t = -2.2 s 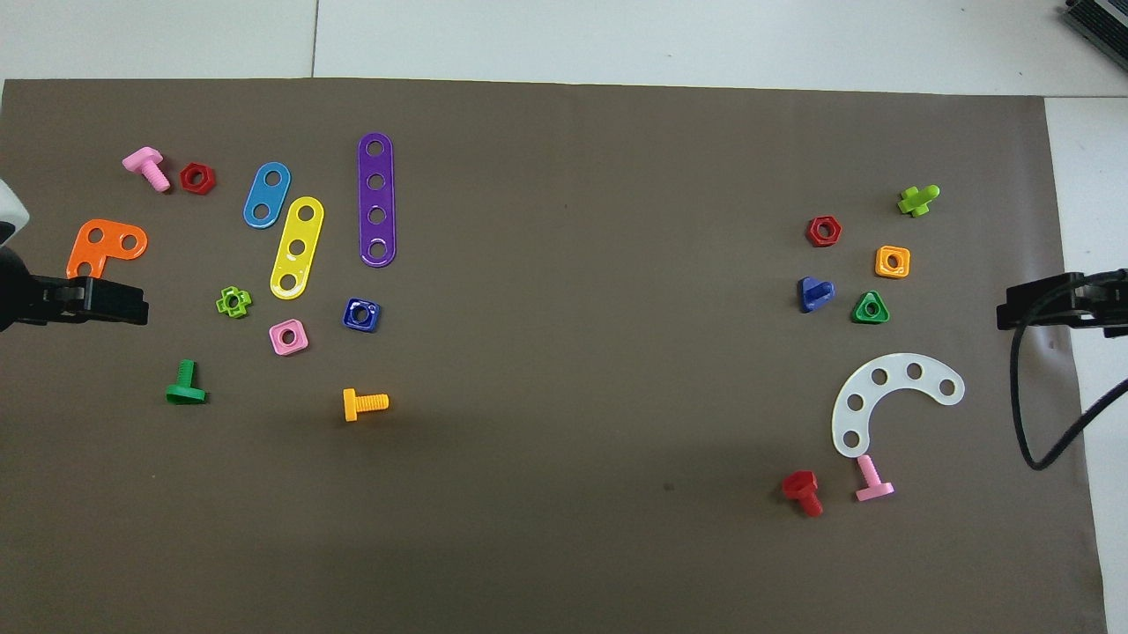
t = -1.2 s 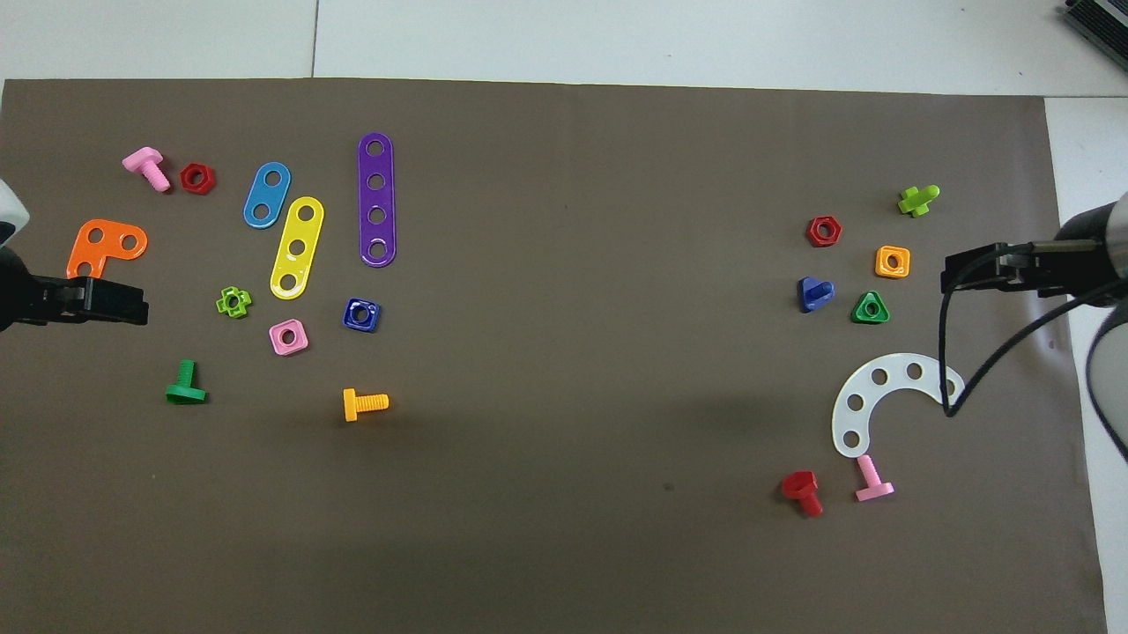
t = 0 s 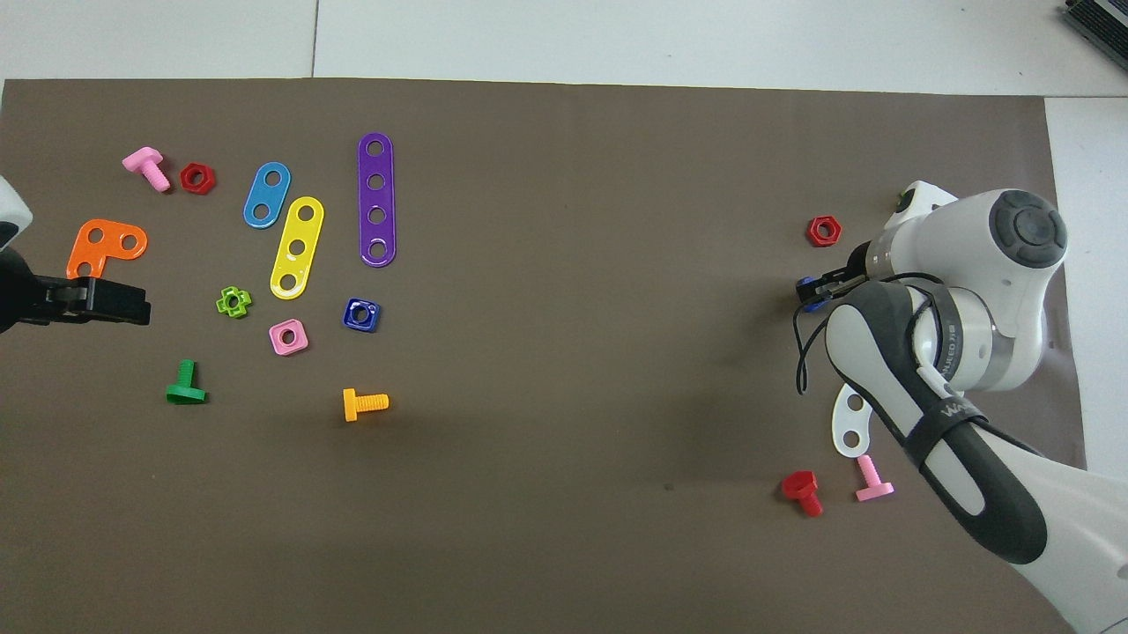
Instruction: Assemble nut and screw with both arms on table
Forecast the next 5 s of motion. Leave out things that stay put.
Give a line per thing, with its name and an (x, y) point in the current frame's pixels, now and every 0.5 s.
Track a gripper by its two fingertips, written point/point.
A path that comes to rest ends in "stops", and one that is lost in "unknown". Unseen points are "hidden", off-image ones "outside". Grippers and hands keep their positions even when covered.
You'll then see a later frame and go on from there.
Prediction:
blue triangular-head screw: (814, 294) (814, 294) (814, 294) (755, 298) (683, 303) (628, 306) hidden hidden (555, 336) stops
robot's left gripper: (136, 311)/(41, 312) (134, 311)/(38, 313) (134, 311)/(38, 312) (133, 310)/(37, 312) (132, 309)/(36, 310) (131, 303)/(34, 304) (133, 290)/(36, 291) (147, 297)/(52, 297) (195, 300)/(108, 297) (302, 276)/(230, 266) (354, 294)/(295, 278)
robot's right gripper: (848, 278)/(804, 293) (835, 288)/(805, 299) (823, 285)/(812, 289) (823, 285)/(812, 289) (756, 266)/(742, 267) (613, 300)/(599, 298) (563, 330)/(550, 328) (572, 333)/(542, 326) (677, 289)/(606, 269) (878, 284)/(797, 264) (1061, 309)/(968, 296)

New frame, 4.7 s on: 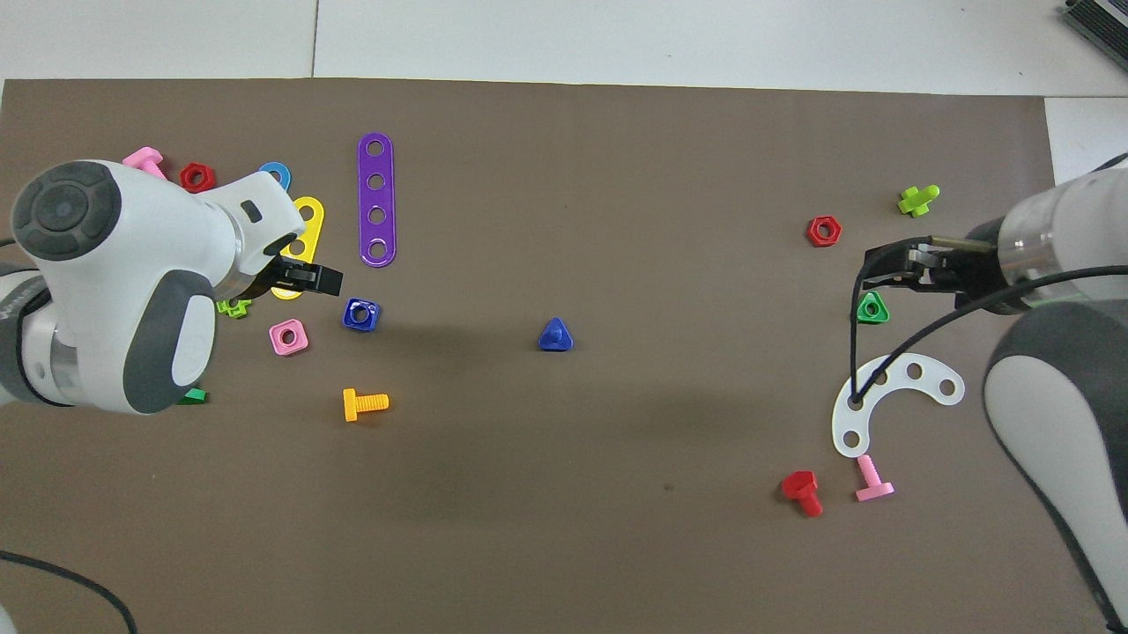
blue square nut: (361, 315) (361, 315) (361, 315) (361, 315) (361, 315) (365, 314) (407, 305) hidden (564, 329) hidden hidden
robot's left gripper: (327, 282)/(260, 270) (371, 302)/(315, 286) (375, 315)/(326, 299) (376, 320)/(332, 306) (371, 319)/(340, 309) (370, 317)/(342, 309) (415, 304)/(384, 301) (494, 320)/(463, 322) (534, 331)/(502, 333) (573, 342)/(541, 345) (578, 342)/(547, 345)
robot's right gripper: (957, 298)/(872, 281) (1081, 305)/(986, 294) (1062, 309)/(967, 301) (1080, 312)/(983, 306) stops

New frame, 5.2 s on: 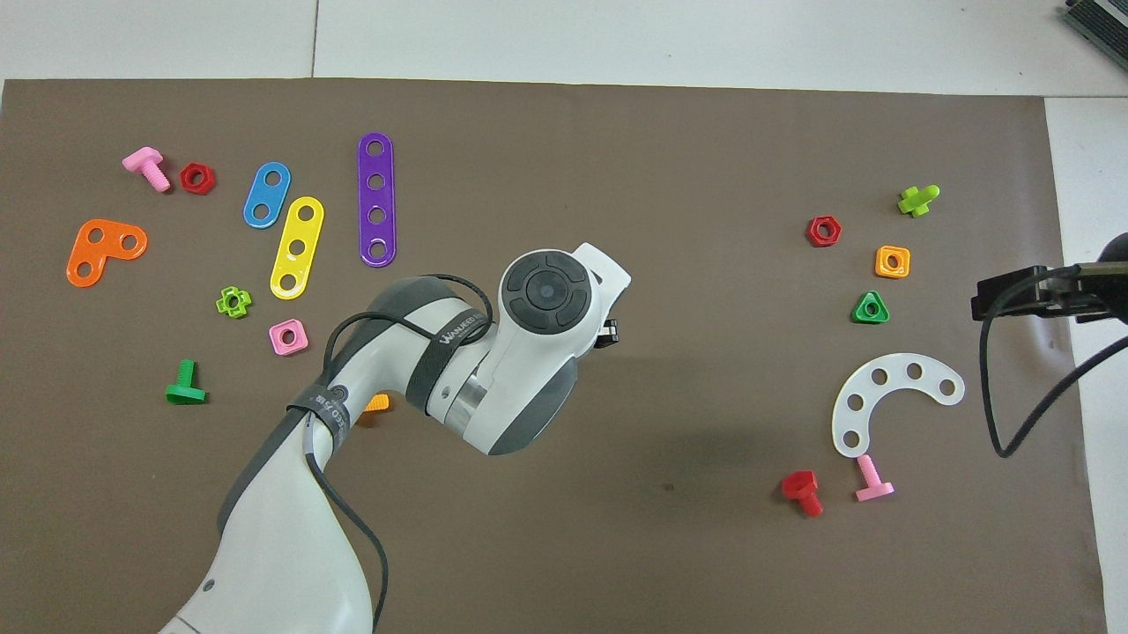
robot's left gripper: (576, 340)/(544, 344) (571, 333)/(539, 337) (569, 332)/(537, 335) (571, 329)/(539, 332) (580, 326)/(530, 331) (566, 317)/(512, 323) (473, 266)/(414, 267) (271, 271)/(198, 262) (169, 338)/(72, 330) (159, 324)/(60, 316) (143, 304)/(41, 298)

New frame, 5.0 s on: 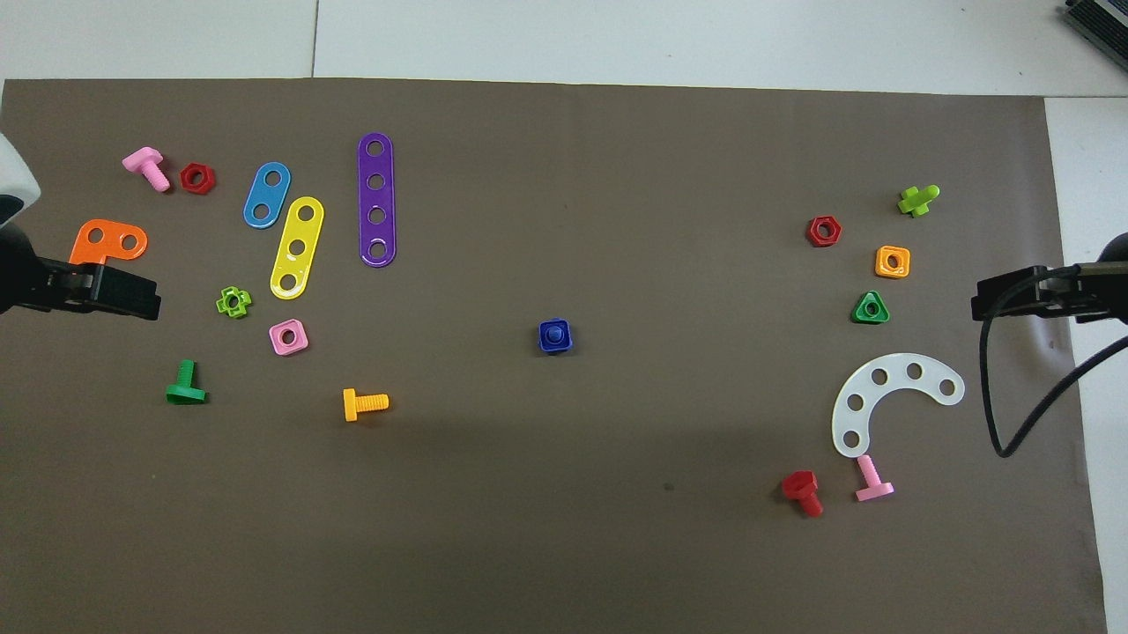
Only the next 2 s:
robot's left gripper: (145, 305)/(43, 298) (61, 297)/outside (70, 297)/outside (78, 300)/outside unknown

